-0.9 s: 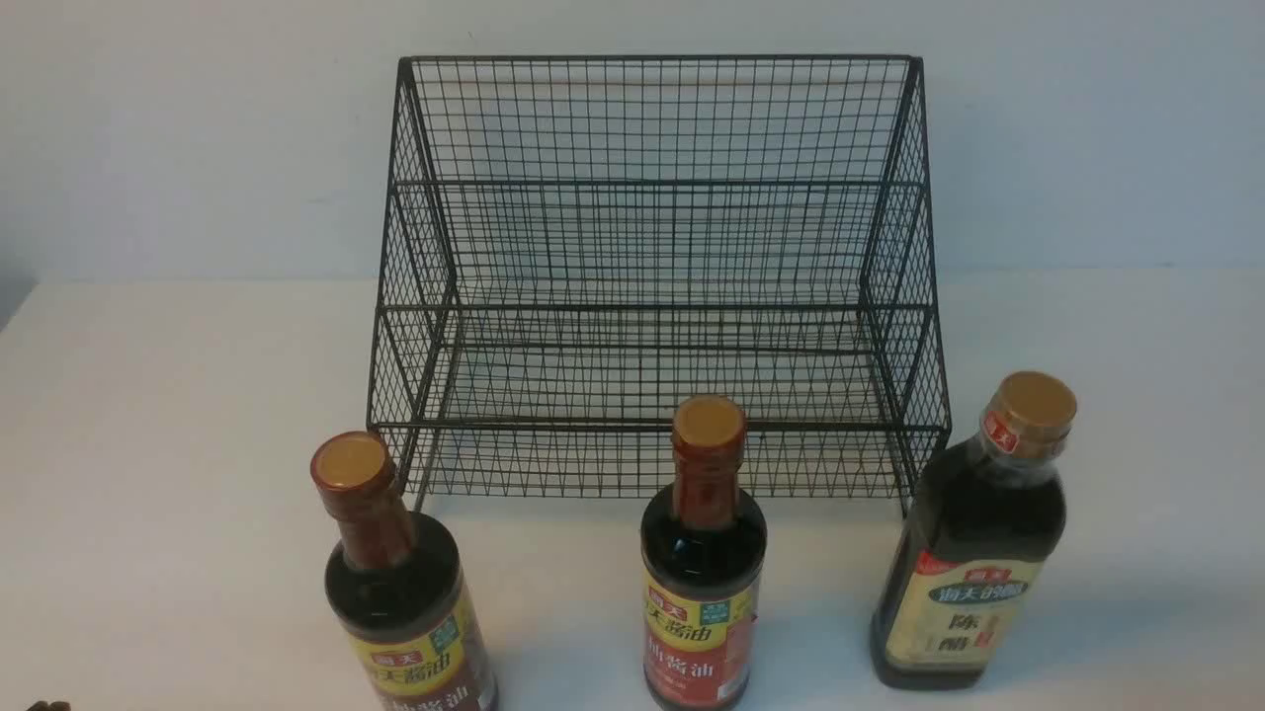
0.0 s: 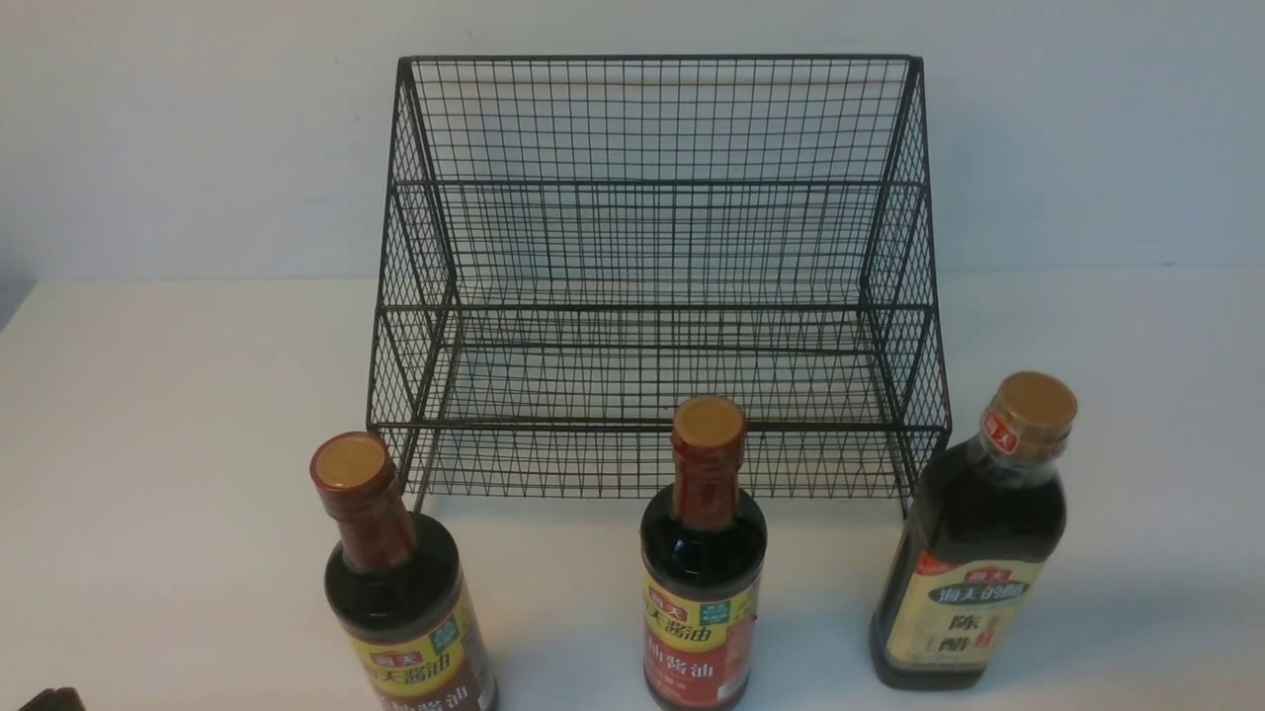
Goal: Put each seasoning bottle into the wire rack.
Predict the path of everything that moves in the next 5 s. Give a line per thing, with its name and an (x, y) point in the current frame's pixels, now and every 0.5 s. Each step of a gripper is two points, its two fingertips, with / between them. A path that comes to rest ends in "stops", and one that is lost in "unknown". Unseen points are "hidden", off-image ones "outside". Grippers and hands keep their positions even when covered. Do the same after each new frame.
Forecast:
dark soy sauce bottle with brown and yellow label: (407, 600) (407, 600) (407, 600) (406, 593) (405, 586) (375, 312) (386, 154) (431, 197) (467, 258) (486, 267) (494, 267)
black robot gripper: (75, 693)/(55, 689) (140, 656)/(105, 638) (231, 506)/(190, 486) (317, 490)/(283, 470) (402, 475)/(377, 454) (372, 157)/(348, 150) (381, 0)/(361, 0) (446, 49)/(428, 41) (494, 107)/(477, 92) (487, 98)/(475, 81) (428, 155)/(421, 132)

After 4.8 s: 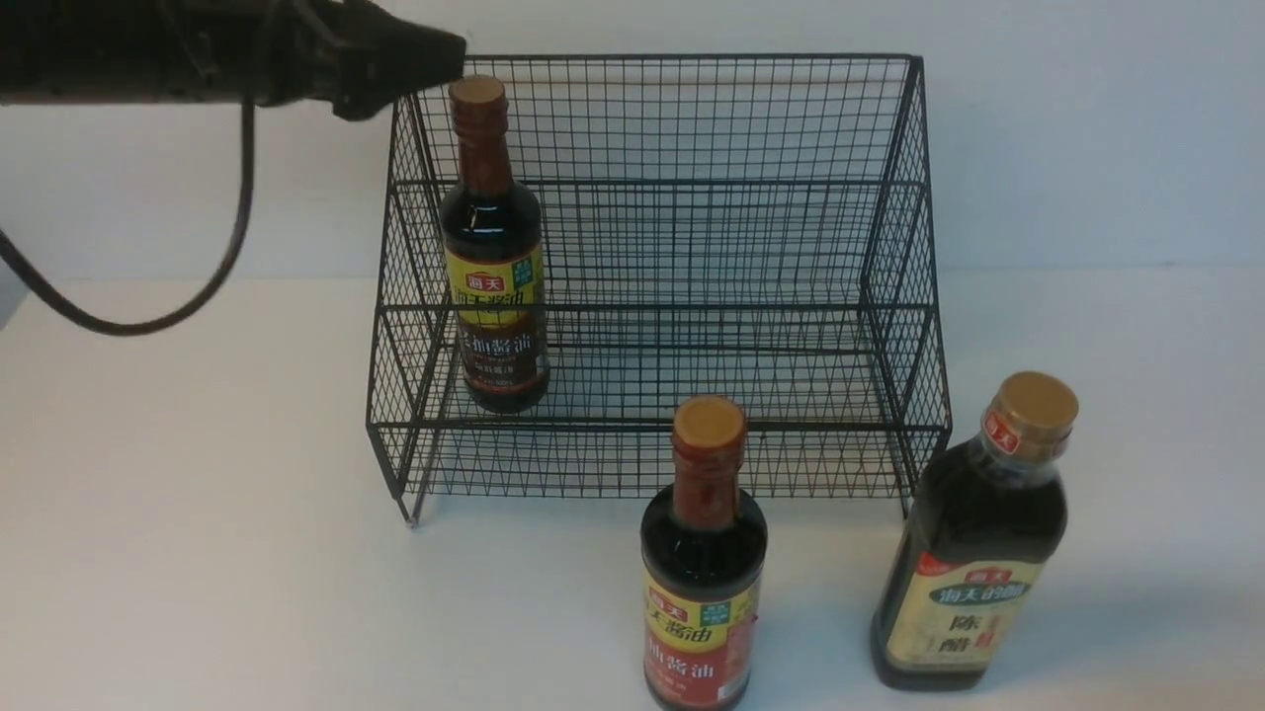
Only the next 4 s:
black robot gripper: (465, 63)/(459, 41) (374, 291)/(364, 269) (298, 500)/(283, 476) (257, 598)/(238, 573) (143, 600)/(120, 581) (57, 707)/(38, 703) stops

